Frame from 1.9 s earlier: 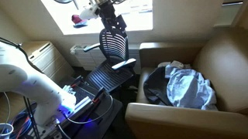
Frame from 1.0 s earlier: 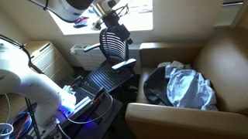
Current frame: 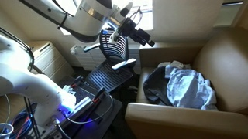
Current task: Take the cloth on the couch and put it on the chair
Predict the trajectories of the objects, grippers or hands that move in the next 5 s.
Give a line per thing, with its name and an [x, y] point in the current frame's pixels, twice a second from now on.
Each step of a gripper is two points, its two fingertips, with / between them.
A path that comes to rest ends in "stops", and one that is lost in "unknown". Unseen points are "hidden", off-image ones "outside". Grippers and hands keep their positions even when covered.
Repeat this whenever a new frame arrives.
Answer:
light blue striped shirt: [190, 88] [190, 88] [190, 88] [190, 88] [190, 88] [190, 88] [190, 88] [190, 88] [190, 88] [192, 89] [205, 76]
gripper: [153, 44]/[144, 45] [154, 64]/[144, 65] [158, 73]/[150, 75] [166, 82]/[157, 86] [168, 102]/[161, 106] [174, 99]/[166, 101] [179, 104]/[169, 101] [177, 102]/[169, 99] [175, 101]/[172, 100] [187, 93]/[187, 93] [221, 49]/[221, 49]

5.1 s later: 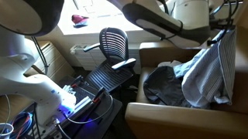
light blue striped shirt: [209, 73] [206, 52] [204, 32] [195, 16] [169, 16] [149, 10] [114, 8] [71, 19] [98, 39] [99, 58] [101, 67]
gripper: [229, 30]/[229, 30] [210, 42]/[210, 42] outside outside outside outside outside outside outside [84, 27]/[84, 27] [90, 36]/[90, 37]

